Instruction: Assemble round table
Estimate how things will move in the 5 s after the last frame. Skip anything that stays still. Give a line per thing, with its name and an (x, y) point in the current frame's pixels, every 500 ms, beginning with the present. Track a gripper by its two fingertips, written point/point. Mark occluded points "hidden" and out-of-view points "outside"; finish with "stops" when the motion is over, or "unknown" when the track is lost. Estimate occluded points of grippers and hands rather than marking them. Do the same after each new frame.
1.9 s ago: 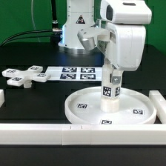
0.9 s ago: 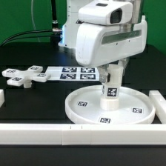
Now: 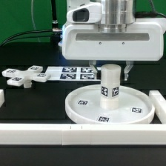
gripper: (101, 79)/(120, 80) (102, 78)/(120, 81) (106, 77)/(118, 82) (109, 77)/(116, 83) (104, 76)/(121, 84) (100, 78)/(126, 82) (96, 80)/(126, 79) (97, 82)/(125, 78) (104, 84)/(124, 76) (108, 85)/(118, 75) (113, 87)/(115, 76)

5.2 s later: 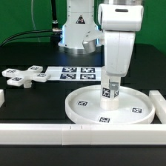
gripper: (114, 88)/(113, 77) (114, 87)/(110, 78) (112, 86)/(109, 79) (107, 85)/(112, 79) (104, 84)/(118, 80) (102, 83)/(120, 81) (101, 81)/(120, 83) (103, 80)/(119, 84) (107, 80)/(117, 85) (111, 79)/(114, 86) (114, 79)/(113, 86)

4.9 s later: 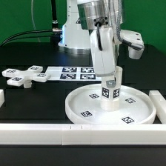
gripper: (113, 79)/(112, 86) (122, 68)/(132, 78) (122, 66)/(134, 75) (112, 56)/(129, 62) (108, 60)/(133, 63) (104, 62)/(133, 60) (64, 65)/(91, 61) (45, 64)/(73, 59) (22, 62)/(49, 61) (11, 63)/(38, 62) (8, 66)/(34, 64)

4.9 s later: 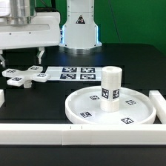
white cross-shaped table base: (26, 76) (26, 76) (26, 76) (26, 76) (26, 76) (26, 76) (26, 76) (26, 75) (28, 73) (46, 63) (69, 53)
gripper: (8, 66)/(33, 64) (11, 68)/(36, 65) (12, 71)/(37, 68) (12, 73)/(37, 70) (13, 75)/(37, 71) (13, 76)/(37, 72) (13, 77)/(37, 73) (17, 77)/(33, 74) (18, 76)/(34, 74) (40, 61)/(57, 60) (61, 53)/(80, 51)

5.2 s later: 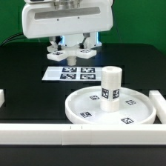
white cross-shaped table base: (71, 53) (91, 41) (100, 41) (106, 48) (112, 54) (112, 55) (112, 56) (112, 57) (112, 60) (112, 62) (112, 63)
gripper: (61, 53)/(80, 51) (85, 39)/(104, 36) (92, 41)/(111, 38) (104, 48)/(122, 45) (102, 54)/(120, 51) (102, 57)/(120, 54) (101, 57)/(120, 53) (103, 59)/(121, 55) (103, 64)/(121, 60) stops

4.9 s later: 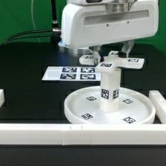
gripper: (102, 65)/(120, 61) (101, 64)/(122, 63) (102, 64)/(124, 64) (105, 63)/(121, 66) (110, 62)/(117, 68) (114, 62)/(113, 68) (115, 52)/(115, 60) (116, 51)/(124, 61) (111, 51)/(135, 57) (104, 55)/(137, 55) (103, 56)/(134, 53)

